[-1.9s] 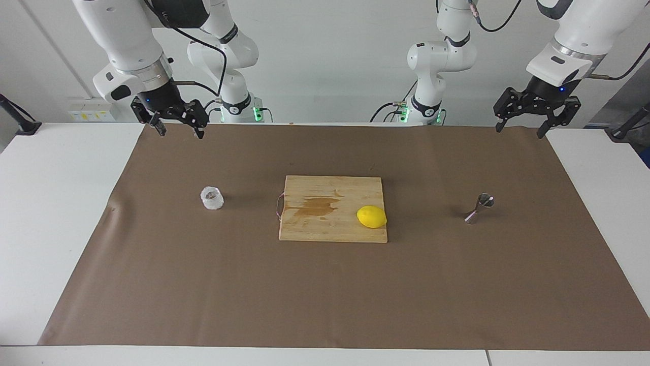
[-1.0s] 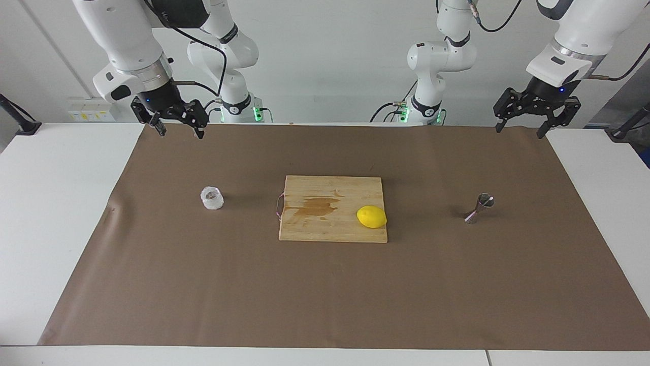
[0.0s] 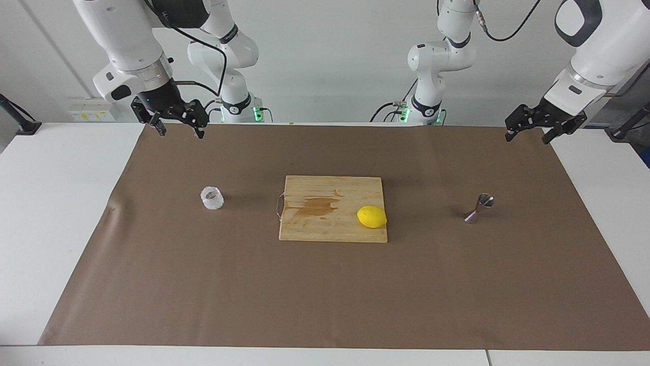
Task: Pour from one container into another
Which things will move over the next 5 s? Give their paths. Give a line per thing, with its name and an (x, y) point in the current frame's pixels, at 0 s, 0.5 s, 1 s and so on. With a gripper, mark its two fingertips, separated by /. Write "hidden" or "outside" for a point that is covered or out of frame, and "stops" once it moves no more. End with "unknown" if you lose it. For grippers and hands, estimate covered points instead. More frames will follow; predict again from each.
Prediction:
robot's left gripper: (510, 138)/(544, 140) (541, 147)/(569, 146) (551, 155)/(573, 152) (551, 169)/(565, 161) (548, 187)/(553, 173) (537, 204)/(533, 185) (522, 211)/(513, 188) (507, 215)/(496, 190) (500, 219)/(489, 194) (495, 221)/(484, 196) (493, 221)/(482, 196)

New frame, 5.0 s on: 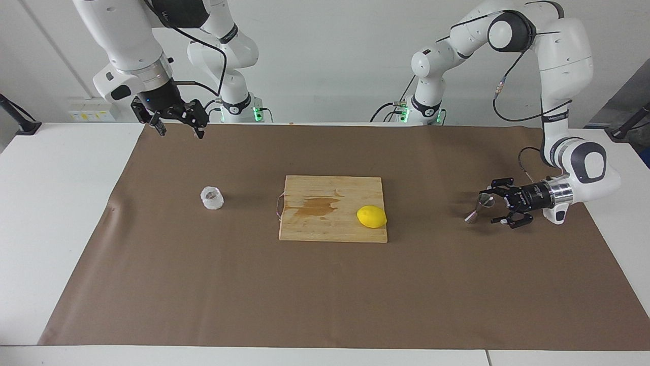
metal jigger: (479, 208) (479, 208) (479, 208) (479, 208) (478, 208) (480, 208) (481, 209) (478, 208) (453, 197) (411, 193) (383, 189)
robot's left gripper: (493, 221)/(482, 196) (490, 220)/(479, 195) (489, 218)/(478, 194) (487, 216)/(478, 196) (484, 214)/(477, 198) (483, 212)/(478, 200) (483, 213)/(478, 201) (483, 212)/(477, 200) (458, 201)/(453, 188) (413, 198)/(408, 185) (386, 194)/(381, 180)

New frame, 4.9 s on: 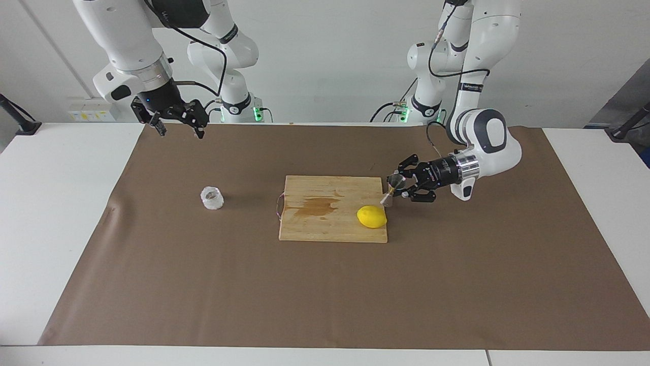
metal jigger: (391, 190) (361, 187) (342, 188) (329, 190) stops
robot's left gripper: (394, 194)/(389, 181) (363, 193)/(357, 179) (340, 193)/(333, 180) (330, 196)/(323, 184) (326, 197)/(319, 186) (326, 199)/(320, 188) (326, 199)/(320, 189) (327, 201)/(319, 188) (334, 205)/(320, 182) (338, 207)/(324, 184) (348, 207)/(334, 184)

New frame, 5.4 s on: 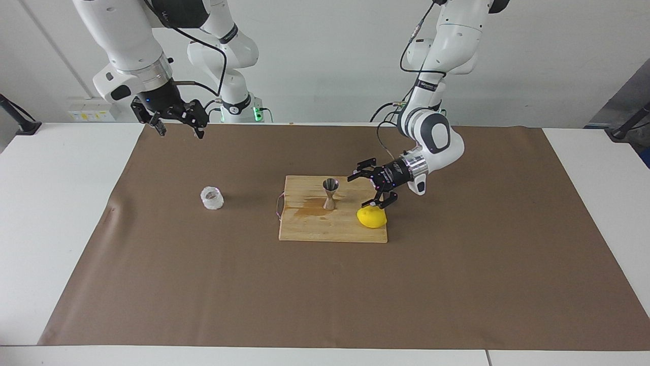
robot's left gripper: (362, 206)/(348, 182) (397, 201)/(388, 176) (437, 199)/(429, 174) (459, 197)/(455, 173) (491, 193)/(493, 172) (501, 186)/(517, 174) (514, 177)/(543, 174) (491, 170)/(529, 172) (513, 145)/(552, 145) (505, 133)/(543, 134) (504, 128)/(542, 131)
robot's right gripper: (165, 133)/(201, 135) (165, 133)/(201, 135) (165, 133)/(200, 135) (175, 150)/(209, 141) (181, 172)/(204, 151) (185, 193)/(200, 170) (191, 198)/(201, 175) (200, 203)/(208, 181) (202, 208)/(209, 186) (207, 209)/(213, 187) (210, 208)/(215, 186)

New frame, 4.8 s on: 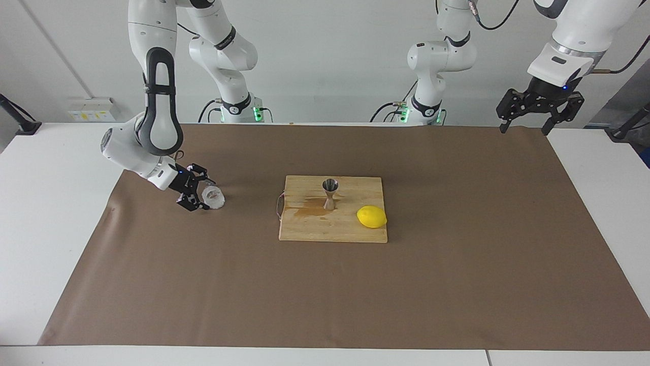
small clear glass: (213, 197) (213, 197) (213, 197) (214, 197) (215, 196) (223, 197) (243, 195) (270, 192) (298, 187) (312, 184) (316, 184)
robot's right gripper: (209, 208)/(214, 186) (211, 209)/(217, 187) (213, 209)/(219, 187) (213, 209)/(219, 187) (217, 207)/(221, 192) (225, 208)/(228, 196) (244, 207)/(247, 194) (269, 204)/(273, 190) (296, 199)/(299, 185) (306, 196)/(310, 183) (310, 197)/(312, 184)

